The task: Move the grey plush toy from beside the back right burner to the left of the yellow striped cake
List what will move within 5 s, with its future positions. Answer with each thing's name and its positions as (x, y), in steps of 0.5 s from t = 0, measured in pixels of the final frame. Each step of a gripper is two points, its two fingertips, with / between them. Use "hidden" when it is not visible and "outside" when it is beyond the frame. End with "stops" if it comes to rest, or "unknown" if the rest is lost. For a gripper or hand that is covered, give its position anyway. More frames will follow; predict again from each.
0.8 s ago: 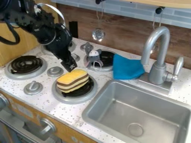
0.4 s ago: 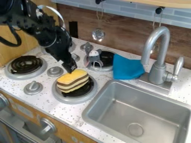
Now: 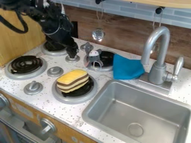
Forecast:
grey plush mouse toy: (94, 58) (94, 58) (94, 58) (94, 58) (93, 57) (92, 55) (87, 48) (80, 43) (72, 56) (58, 59) (54, 67)
black robot gripper: (73, 58)/(70, 56) (84, 57)/(74, 54) (92, 58)/(78, 53) (96, 60)/(84, 56) (93, 60)/(89, 58) (92, 59)/(87, 56) (87, 53)/(82, 50) (80, 48)/(75, 45) (72, 62)/(68, 59) (58, 65)/(54, 62) (55, 73)/(50, 70)

